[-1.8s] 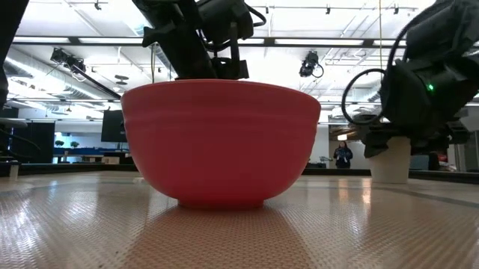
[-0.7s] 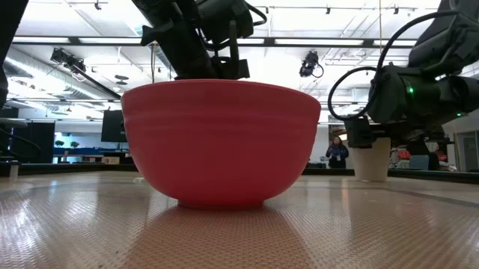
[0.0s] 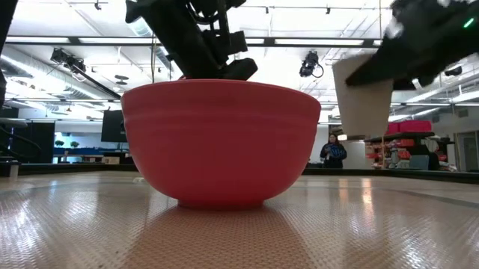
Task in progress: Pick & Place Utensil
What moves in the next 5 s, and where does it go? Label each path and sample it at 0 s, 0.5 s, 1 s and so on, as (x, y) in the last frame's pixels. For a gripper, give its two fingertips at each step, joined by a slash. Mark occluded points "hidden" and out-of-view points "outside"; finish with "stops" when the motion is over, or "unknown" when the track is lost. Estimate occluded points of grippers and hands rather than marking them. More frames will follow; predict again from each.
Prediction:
white ribbed paper cup: (364, 96) (357, 105) (357, 134) (358, 139) stops
robot's left gripper: (232, 117)/(243, 118) (240, 106)/(252, 106) (243, 101)/(255, 101) (243, 101)/(255, 100) (242, 105)/(254, 104) (231, 117)/(243, 118) (209, 161)/(222, 160) (199, 175)/(212, 177) (202, 177)/(207, 177) (208, 157)/(209, 157) (217, 72)/(218, 72)
robot's right gripper: (344, 84)/(358, 93) (342, 91)/(342, 102) (338, 119)/(344, 129) (362, 158)/(355, 156) (461, 153)/(418, 158) (443, 89)/(417, 104) (427, 76)/(407, 95) (409, 74)/(397, 93) (394, 69)/(387, 86) (351, 10)/(349, 32) (320, 14)/(332, 38)

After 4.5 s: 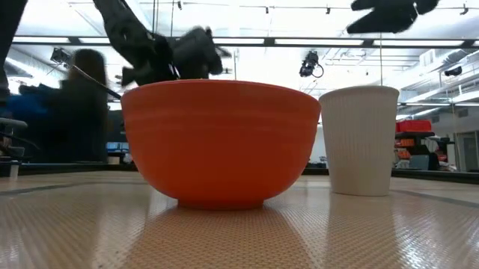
green straw-like utensil: hidden hidden hidden (219, 50) (227, 55) (236, 60) (304, 6) (362, 35) (364, 71) (395, 73) (396, 74)
robot's left gripper: (208, 157)/(209, 157) (217, 72)/(218, 72) (241, 41)/(241, 40) (245, 37)/(246, 36) (244, 39)/(245, 39) (237, 32)/(247, 28) outside (216, 10)/(226, 2) (231, 22)/(239, 10) (216, 40)/(220, 33) (216, 87)/(218, 83)
robot's right gripper: (351, 10)/(349, 32) (320, 14)/(332, 38) (272, 2)/(284, 39) (263, 22)/(270, 45) (266, 28)/(268, 35) (269, 27)/(270, 29) outside outside outside/(352, 5) outside outside/(312, 3)

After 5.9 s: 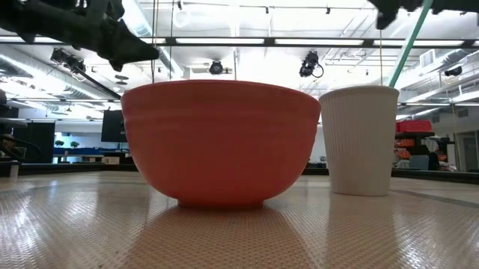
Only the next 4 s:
robot's left gripper: (160, 55)/(160, 53) (139, 47)/(138, 45) (128, 44)/(127, 42) (136, 74)/(136, 74) (130, 71)/(130, 70) stops
robot's right gripper: outside (392, 14)/(388, 19) (392, 61)/(390, 63) (375, 73)/(374, 75) stops

